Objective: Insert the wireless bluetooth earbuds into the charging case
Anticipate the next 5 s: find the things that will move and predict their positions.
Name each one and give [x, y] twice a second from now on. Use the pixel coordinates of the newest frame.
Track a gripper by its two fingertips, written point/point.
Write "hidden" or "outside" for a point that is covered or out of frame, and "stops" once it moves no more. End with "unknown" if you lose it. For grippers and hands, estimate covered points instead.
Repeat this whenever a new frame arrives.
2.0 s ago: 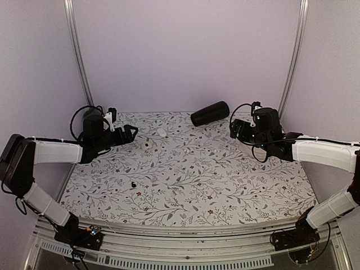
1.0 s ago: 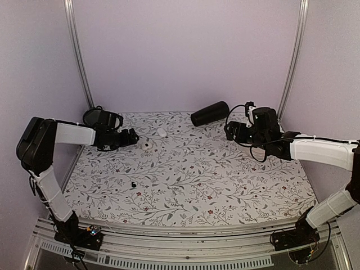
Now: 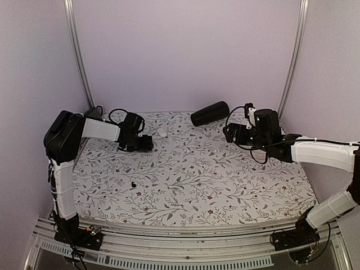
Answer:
white charging case: [162, 132] [162, 132] [162, 132] [162, 132] hidden hidden hidden hidden hidden hidden [173, 137]
robot's left gripper: [140, 148]/[153, 147] [142, 145]/[154, 144] [148, 139]/[159, 139] [153, 131]/[166, 129] [157, 133]/[167, 132] [162, 136]/[168, 135] [161, 124]/[174, 122] [164, 130]/[174, 129] [166, 129]/[173, 128] [166, 131]/[172, 130] [167, 125]/[180, 123]
robot's right gripper: [224, 129]/[243, 132] [224, 129]/[243, 131] [224, 128]/[243, 130] [225, 127]/[244, 130] [227, 128]/[246, 130] [227, 129]/[245, 131] [226, 129]/[245, 131] [226, 129]/[244, 131] [226, 129]/[244, 131] [221, 132]/[239, 133] [215, 134]/[232, 135]

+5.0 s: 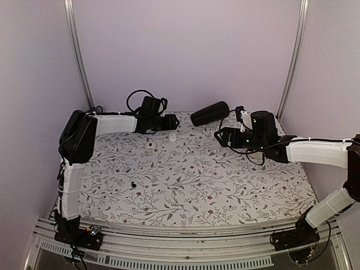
white charging case: [173, 137] hidden hidden hidden [182, 129] [184, 124] [187, 122] [189, 119] [193, 115] [197, 111] [196, 113]
robot's left gripper: [167, 125]/[179, 123] [167, 138]/[182, 139] [173, 135]/[181, 135] [173, 138]/[180, 138] [180, 131]/[185, 129] [185, 123]/[186, 116] [189, 122]/[189, 114] [191, 123]/[191, 115] [190, 121]/[190, 113] [186, 120]/[186, 106] [170, 111]/[173, 110]
robot's right gripper: [215, 134]/[232, 135] [217, 130]/[234, 131] [218, 131]/[235, 132] [217, 132]/[234, 133] [205, 140]/[221, 140] [191, 143]/[210, 137] [183, 130]/[205, 124] [183, 123]/[202, 120] [188, 121]/[193, 120] [192, 118]/[198, 116] [195, 120]/[197, 119]

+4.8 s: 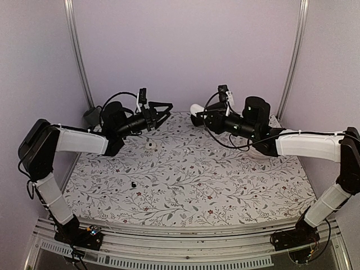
white charging case: [197, 111] [195, 119] [195, 121] [195, 117] [195, 115] [196, 113] [197, 110] [198, 110] [199, 111] [199, 112] [199, 117]
robot's left gripper: [170, 114]/[172, 107] [175, 117]/[175, 122] [183, 118]/[186, 127] [180, 113]/[191, 126] [183, 111]/[192, 123] [188, 111]/[193, 118] [193, 115]/[193, 116] [195, 116]/[195, 116] [195, 115]/[195, 115] [190, 110]/[195, 116] [193, 111]/[198, 117]
robot's right gripper: [197, 115]/[201, 114] [195, 125]/[196, 123] [196, 125]/[198, 123] [196, 114]/[198, 115] [195, 116]/[197, 119] [195, 114]/[197, 117] [197, 112]/[199, 115] [198, 111]/[200, 115] [199, 112]/[201, 115] [199, 113]/[201, 117] [197, 118]/[199, 122]

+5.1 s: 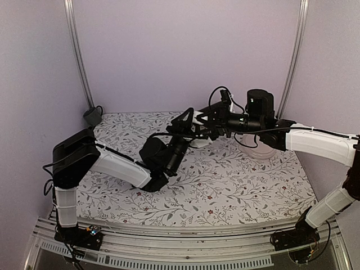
white charging case: [199, 118] [199, 118] [198, 118] [197, 118] [187, 95] [181, 96] [182, 101] [182, 103] [183, 102] stops
robot's left gripper: [192, 109]/[198, 117] [192, 112]/[196, 118] [193, 114]/[197, 120] [194, 116]/[197, 120] [184, 96]/[188, 100] [183, 101]/[182, 102] [184, 107]/[182, 107] [185, 108]/[183, 107] [185, 108]/[183, 107] [184, 106]/[182, 105] [183, 105]/[182, 105]
robot's right gripper: [197, 119]/[199, 122] [197, 118]/[199, 122] [197, 119]/[199, 122] [196, 116]/[201, 123] [208, 107]/[217, 111] [202, 107]/[208, 107] [192, 105]/[196, 104] [186, 104]/[192, 104] [191, 101]/[198, 101] [193, 101]/[200, 101] [189, 107]/[193, 107]

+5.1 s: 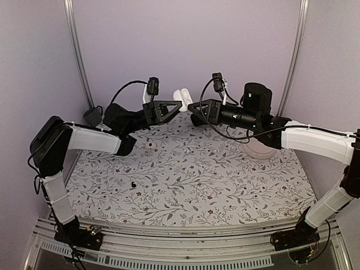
white charging case: [183, 100] [183, 100] [187, 106] [193, 108] [190, 116] [188, 120] [188, 121] [187, 122] [185, 126] [183, 124] [171, 117]
robot's left gripper: [184, 105]/[182, 105] [184, 105]/[182, 105] [181, 107]/[178, 109] [178, 114]/[179, 118] [178, 118]/[178, 124] [183, 121]/[183, 126] [184, 123]/[183, 128] [184, 124]/[184, 127] [181, 129]/[181, 133] [180, 127]/[180, 132] [167, 121]/[168, 124]
robot's right gripper: [189, 107]/[192, 107] [188, 105]/[189, 105] [192, 110]/[193, 110] [200, 111]/[201, 110] [198, 115]/[199, 113] [194, 117]/[195, 116] [194, 118]/[195, 116] [194, 119]/[194, 117] [190, 122]/[195, 114] [191, 122]/[196, 114] [209, 109]/[217, 107]

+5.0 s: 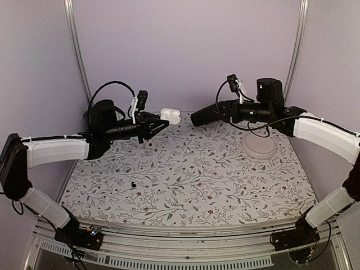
white charging case: [170, 116] [163, 108] [163, 109] [163, 109] [163, 110] [163, 110] stops
robot's left gripper: [166, 120]/[168, 123] [159, 111]/[161, 114] [158, 113]/[160, 116] [158, 113]/[160, 116] [159, 113]/[160, 116] stops
robot's right gripper: [210, 110]/[218, 109] [214, 138]/[223, 140] [211, 147]/[220, 149] [205, 157]/[214, 159] [210, 151]/[215, 152] [210, 149]/[212, 150] [204, 153]/[206, 154] [210, 157]/[211, 157] [214, 150]/[215, 151] [216, 146]/[219, 147] [216, 145]/[220, 146]

